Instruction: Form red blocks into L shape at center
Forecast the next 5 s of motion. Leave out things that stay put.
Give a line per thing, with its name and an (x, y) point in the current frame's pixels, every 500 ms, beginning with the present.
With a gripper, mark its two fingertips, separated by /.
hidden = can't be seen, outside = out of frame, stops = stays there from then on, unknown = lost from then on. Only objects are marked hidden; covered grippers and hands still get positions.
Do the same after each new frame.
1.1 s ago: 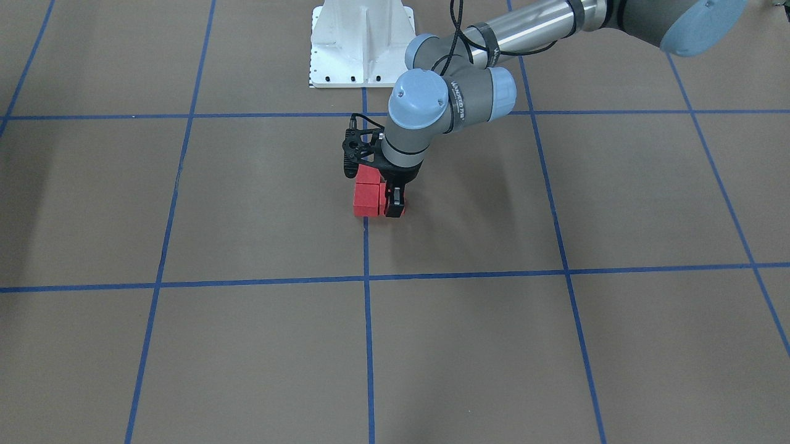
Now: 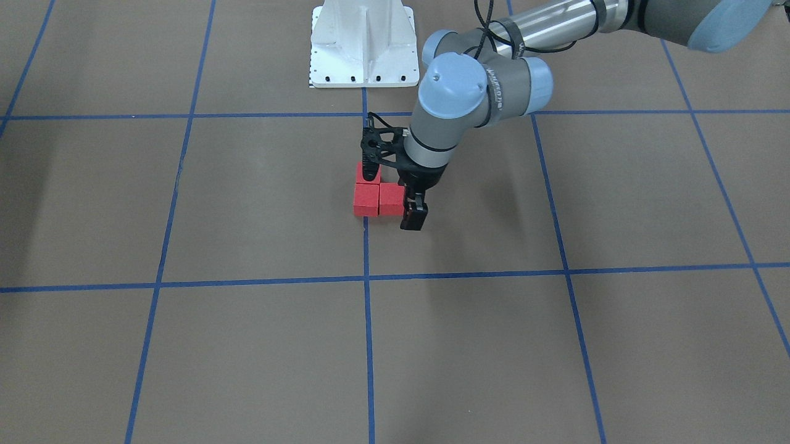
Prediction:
robot's left gripper: (413, 229)/(411, 190) (549, 278)/(528, 237) (768, 255)/(715, 233) outside outside outside outside stops

